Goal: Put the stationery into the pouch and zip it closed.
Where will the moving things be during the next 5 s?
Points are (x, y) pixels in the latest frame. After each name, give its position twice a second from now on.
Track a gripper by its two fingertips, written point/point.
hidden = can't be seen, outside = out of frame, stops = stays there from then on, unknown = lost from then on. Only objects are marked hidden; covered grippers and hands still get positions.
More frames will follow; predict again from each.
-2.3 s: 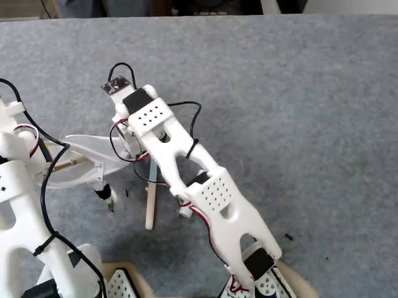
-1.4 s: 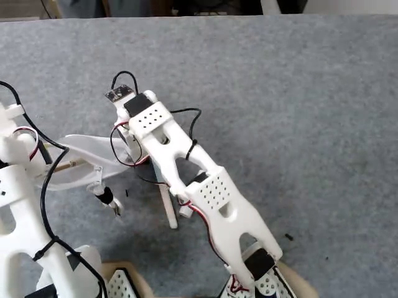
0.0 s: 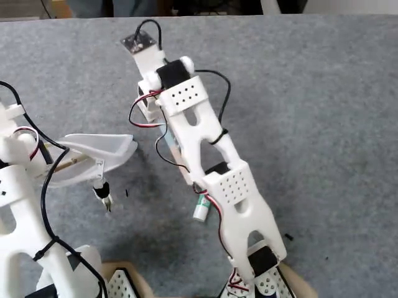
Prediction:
translucent zipper pouch: (84, 160) (85, 159) (91, 157) (97, 155) (100, 154) (104, 153) (107, 151) (111, 149) stops
blue and peach pen: (171, 143) (161, 124) (142, 120) (106, 129) (99, 124) (105, 120) (113, 116) (120, 113) (120, 121) (120, 130) (120, 139)
tan wooden pencil: (68, 163) (71, 163) (77, 161) hidden hidden hidden hidden (106, 155) stops
left gripper: (55, 156)/(52, 160) (60, 155)/(58, 159) (71, 152)/(69, 157) (79, 150)/(77, 155) (83, 148)/(81, 153) (86, 145)/(83, 150) (88, 143)/(85, 148) (90, 140)/(87, 145) stops
right gripper: (152, 117)/(162, 112) (139, 94)/(152, 87) (116, 86)/(130, 73) (75, 101)/(88, 84) (66, 94)/(79, 75) (72, 85)/(86, 68) (80, 78)/(95, 62) (89, 72)/(103, 57) (91, 82)/(105, 68) (93, 90)/(107, 76) (98, 88)/(113, 73)

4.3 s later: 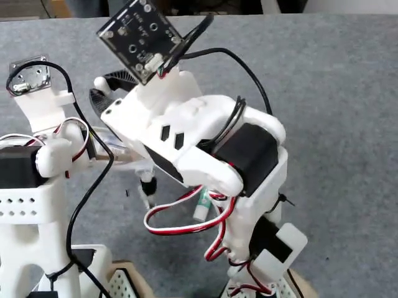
translucent zipper pouch: (114, 151) (114, 151) (114, 151) (113, 151) (107, 150) stops
blue and peach pen: (119, 127) (120, 135) (121, 144) (121, 153) (109, 153) (110, 155) (107, 154) stops
tan wooden pencil: (108, 158) (107, 157) (106, 157) (105, 156) (96, 155) (96, 158) stops
left gripper: (93, 142)/(91, 147) (93, 141)/(90, 146) (92, 141)/(90, 146) (91, 140)/(89, 145) (81, 141)/(78, 146) (82, 143)/(79, 148) (79, 143)/(76, 148) stops
right gripper: (91, 91)/(105, 78) (96, 89)/(111, 74) (100, 87)/(117, 71) (104, 85)/(123, 67) (203, 48)/(223, 40) (211, 91)/(233, 86) (213, 139)/(233, 135) (216, 165)/(234, 160) (214, 175)/(233, 170) (201, 187)/(221, 180) (199, 191)/(219, 183)

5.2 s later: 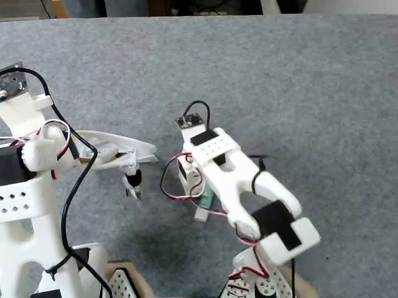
green and white glue stick: (206, 197) (210, 197) (213, 196) (217, 196) (216, 193) (212, 180) (198, 158) (176, 132) (155, 106) (135, 105) (115, 119)
right gripper: (200, 191)/(219, 183) (202, 188)/(220, 181) (204, 186)/(221, 179) (206, 184)/(221, 178) (204, 180)/(217, 175) (200, 167)/(214, 162) (183, 143)/(197, 137) (157, 116)/(171, 107) (131, 88)/(144, 77) (106, 85)/(118, 75) (82, 100)/(94, 90)

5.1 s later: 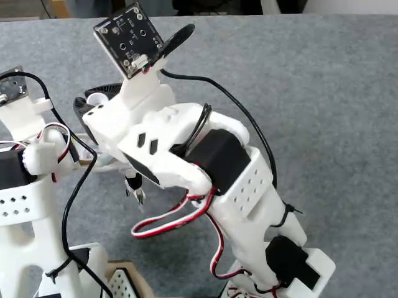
blue and peach pen: (106, 156) (106, 156) (106, 156) (106, 156) (105, 156) (105, 156) (105, 156) (104, 155) (103, 155) (99, 152) (97, 151)
green and white glue stick: (111, 122) (112, 129) (112, 135) (114, 139) (116, 142) (117, 143) hidden hidden (121, 154) hidden hidden
tan wooden pencil: (93, 161) (93, 161) (93, 161) (92, 161) (92, 160) (92, 160) (92, 160) (92, 160) (91, 159) (87, 157) (85, 156)
left gripper: (77, 145)/(74, 150) (77, 145)/(74, 150) (77, 145)/(74, 150) (77, 145)/(74, 150) (77, 145)/(74, 150) (76, 145)/(73, 150) (76, 145)/(73, 150) (76, 145)/(73, 150) (75, 144)/(72, 149) (71, 141)/(68, 146) (70, 140)/(67, 145)
right gripper: (78, 102)/(89, 93) (81, 112)/(91, 102) (83, 121)/(93, 111) (86, 126)/(96, 116) (89, 130)/(99, 119) (93, 133)/(106, 119) (112, 139)/(130, 120) (150, 146)/(168, 130) (175, 160)/(192, 144) (148, 196)/(165, 173) (124, 207)/(140, 182)

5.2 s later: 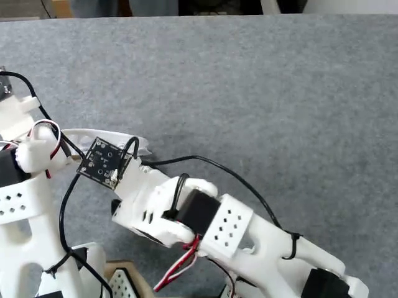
translucent zipper pouch: (99, 149) (98, 148) (98, 147) (99, 147) (97, 144) (95, 139) (93, 148) (95, 153) (100, 152) (106, 144) (120, 128)
blue and peach pen: (97, 151) (96, 150) (96, 150) (96, 150) (95, 148) (92, 140) (90, 148) (91, 154) (94, 153) (99, 146) (111, 136)
green and white glue stick: hidden hidden hidden hidden hidden hidden (111, 148) (113, 148) (116, 146) (118, 140) (125, 131)
tan wooden pencil: (85, 156) (85, 155) (85, 155) (85, 156) (85, 152) (85, 145) (80, 152) (80, 156) (83, 155) (88, 150) (102, 139)
left gripper: (70, 140)/(67, 145) (69, 140)/(66, 145) (69, 140)/(66, 145) (69, 140)/(66, 145) (85, 132)/(65, 145) (91, 107)/(56, 140) (62, 102)/(29, 151) (45, 118)/(12, 171) (43, 140)/(5, 191) (43, 141)/(3, 196) (43, 139)/(3, 191)
right gripper: (115, 205)/(131, 181) (113, 192)/(131, 169) (111, 179)/(133, 160) (122, 178)/(137, 162) (132, 172)/(140, 161) (133, 167)/(140, 159) (134, 159)/(142, 150) (137, 152)/(145, 144) (142, 147)/(150, 139) (152, 131)/(159, 122) (157, 95)/(166, 84)

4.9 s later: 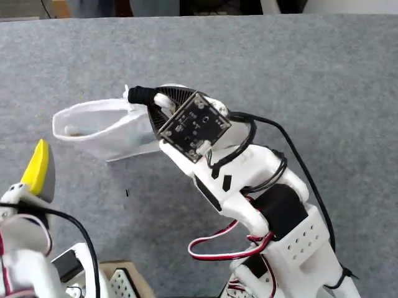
translucent zipper pouch: (113, 129) (150, 123) (203, 118) (185, 129) (149, 144) (122, 187) (117, 184) (151, 141) (167, 125) (160, 126) (152, 127)
blue and peach pen: (103, 137) (143, 132) (196, 133) (179, 147) (144, 164) (119, 204) (120, 201) (152, 157) (167, 140) (163, 142) (159, 145)
green and white glue stick: (118, 132) (154, 126) (204, 127) (186, 140) (151, 157) (124, 194) (120, 188) (150, 150) (165, 136) (161, 137) (156, 139)
tan wooden pencil: (95, 140) (134, 138) (190, 139) (176, 152) (144, 169) (122, 208) (123, 204) (152, 163) (167, 147) (164, 148) (162, 149)
left gripper: (43, 140)/(3, 192) (43, 136)/(2, 184) (43, 135)/(2, 183) (45, 136)/(3, 179) (47, 136)/(5, 175) (64, 138)/(22, 165) (71, 141)/(29, 163) (72, 142)/(29, 163) (72, 142)/(30, 163) (73, 144)/(30, 164) (74, 145)/(31, 166)
right gripper: (150, 101)/(158, 91) (187, 72)/(199, 60) (224, 47)/(238, 32) (193, 70)/(205, 53) (145, 103)/(155, 88) (107, 134)/(115, 118) (117, 114)/(125, 101) (163, 67)/(174, 53) (173, 56)/(186, 40) (157, 66)/(169, 51) (141, 76)/(152, 61)

